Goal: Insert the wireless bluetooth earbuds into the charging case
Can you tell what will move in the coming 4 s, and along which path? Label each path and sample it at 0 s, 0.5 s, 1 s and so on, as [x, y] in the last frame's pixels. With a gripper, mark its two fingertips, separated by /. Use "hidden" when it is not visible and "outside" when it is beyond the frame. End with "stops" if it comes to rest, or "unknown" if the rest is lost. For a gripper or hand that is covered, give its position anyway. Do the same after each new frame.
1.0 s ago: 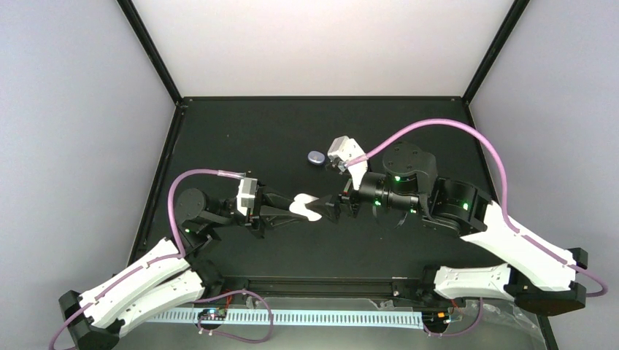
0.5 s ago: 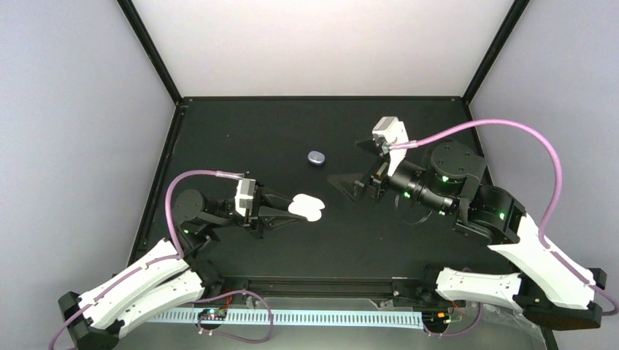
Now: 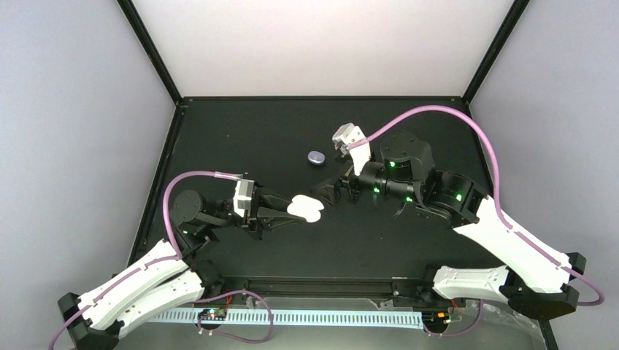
white earbud charging case: [306, 208] [304, 211] [309, 179] [306, 184] stops
left gripper: [306, 219]/[303, 206] [306, 219]/[303, 206] [310, 185]/[312, 178] [309, 187]/[306, 179] [310, 185]/[308, 177] [312, 185]/[308, 174] [274, 178]/[278, 165] [249, 186]/[254, 167] [246, 197]/[250, 175]
right gripper: [311, 190]/[314, 187] [311, 201]/[313, 197] [331, 193]/[334, 189] [339, 197]/[342, 194] [341, 198]/[344, 195] [343, 198]/[346, 195] [341, 195]/[344, 191] [327, 199]/[330, 189] [361, 178]/[362, 160]

